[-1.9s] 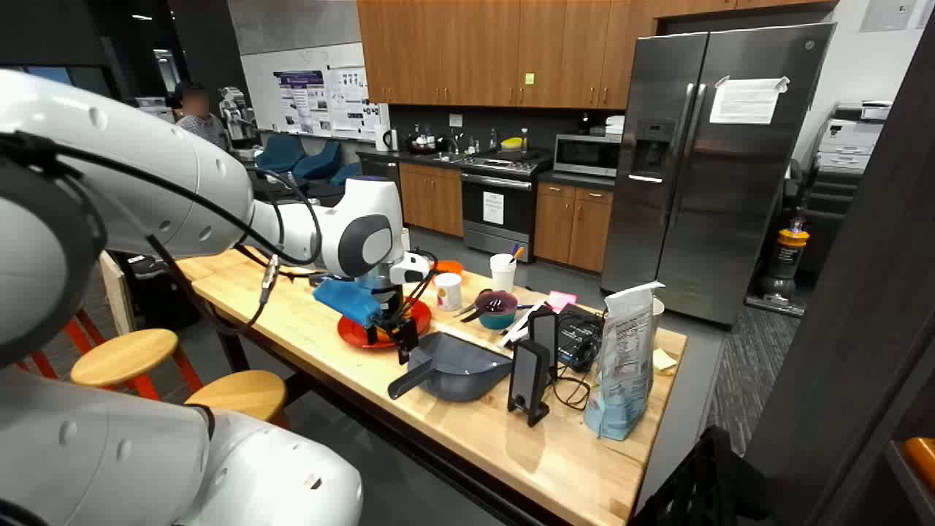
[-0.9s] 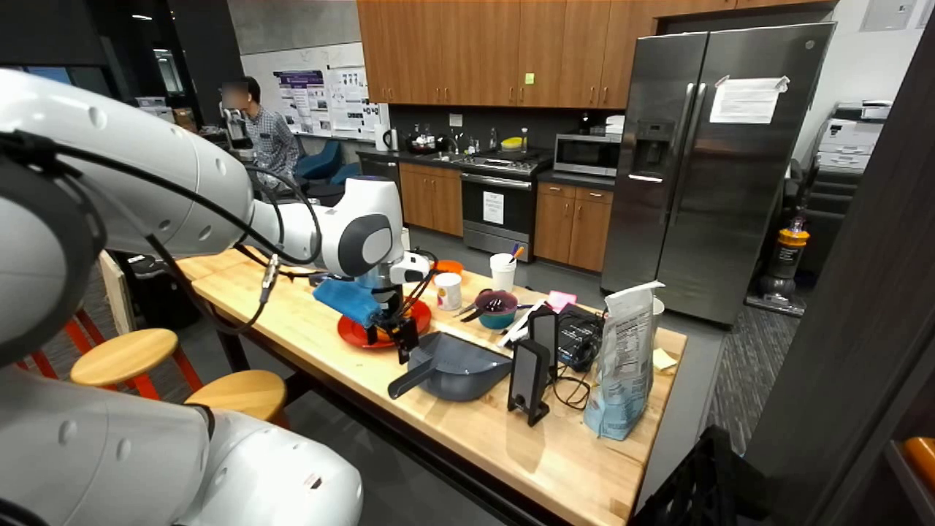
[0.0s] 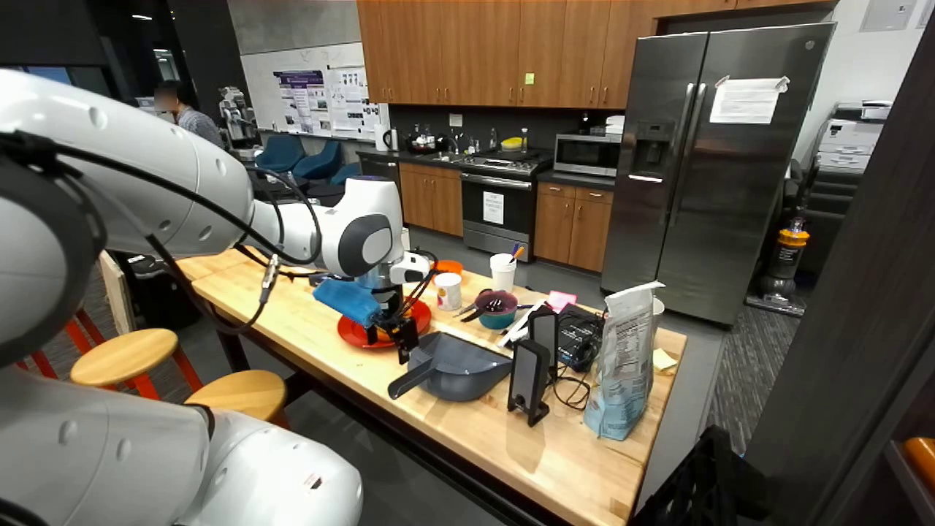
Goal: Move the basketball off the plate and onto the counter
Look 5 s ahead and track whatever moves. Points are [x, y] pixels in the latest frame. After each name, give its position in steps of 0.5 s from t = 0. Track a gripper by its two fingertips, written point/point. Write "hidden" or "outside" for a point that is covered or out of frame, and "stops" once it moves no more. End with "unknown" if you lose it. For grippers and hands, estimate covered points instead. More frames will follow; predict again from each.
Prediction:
gripper: [404, 361]/[375, 344] [404, 361]/[375, 344] [404, 361]/[375, 344] [404, 361]/[375, 344] [404, 361]/[375, 344] [405, 361]/[376, 344] [413, 345]/[384, 331] [425, 316]/[394, 305] [421, 309]/[387, 301] [413, 302]/[379, 298] [409, 296]/[374, 294]

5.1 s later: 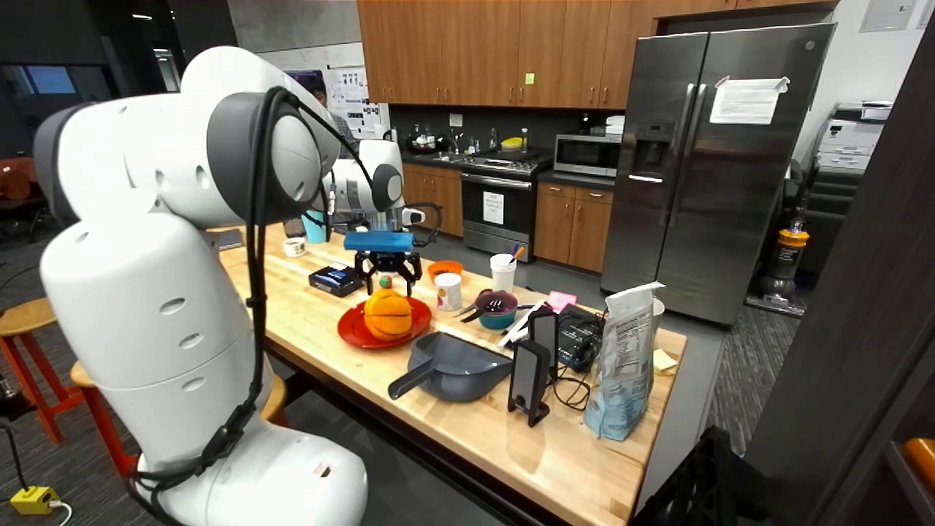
gripper: [409, 296]/[373, 294] [408, 295]/[372, 295] [412, 285]/[376, 285] [411, 290]/[376, 290] [405, 299]/[371, 299] [401, 305]/[368, 305] [401, 314]/[367, 314] [403, 317]/[369, 317] [403, 318]/[379, 319] [397, 319]/[387, 320] [397, 317]/[388, 318]

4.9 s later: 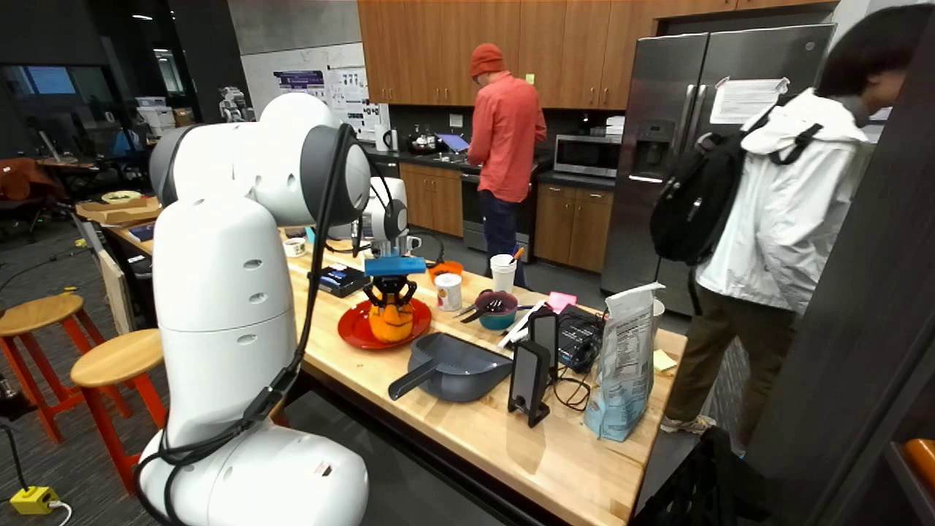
orange plush basketball: [390, 317] [390, 313] [392, 300] [395, 286] [407, 277] [418, 268] [432, 264] [442, 262] [448, 260] [456, 255] [466, 250]
gripper: [396, 318]/[388, 319] [396, 313]/[388, 314] [397, 298]/[389, 299] [399, 284]/[391, 286] [405, 274]/[397, 276] [419, 266]/[411, 268] [434, 262]/[426, 263] [441, 262]/[433, 264] [448, 258]/[440, 260] [454, 257]/[446, 259] [466, 251]/[458, 253]

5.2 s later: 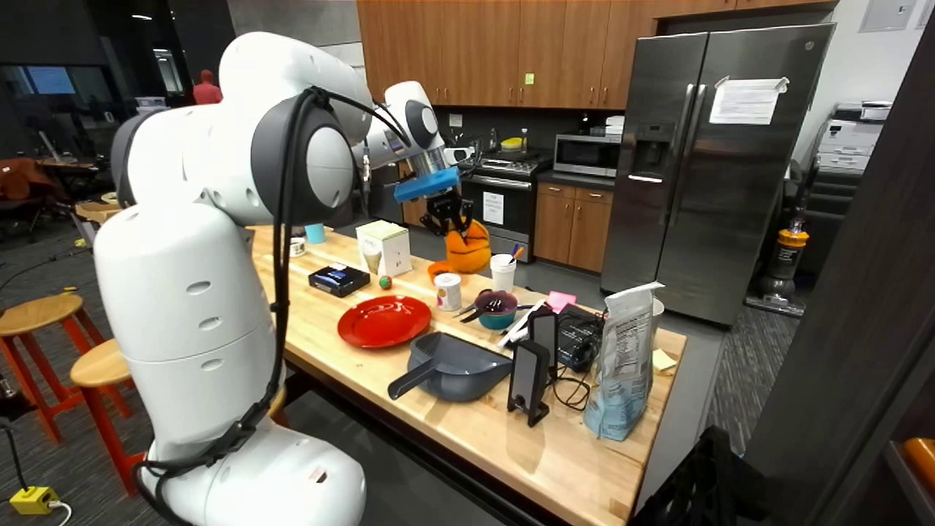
orange plush basketball: [467, 247] [462, 241] [462, 241] [451, 299] [451, 309] [445, 307] stops
black slotted utensil: [484, 310] [484, 310] [484, 310] [520, 297] [515, 291] stops
gripper: [465, 247]/[458, 249] [460, 241]/[452, 244] [462, 240]/[449, 244] [469, 234]/[439, 242] [468, 248]/[435, 257] [447, 293]/[412, 299] [429, 334]/[393, 337] [427, 331]/[391, 334] [426, 310]/[390, 314] [426, 295]/[391, 300] [426, 293]/[391, 297]

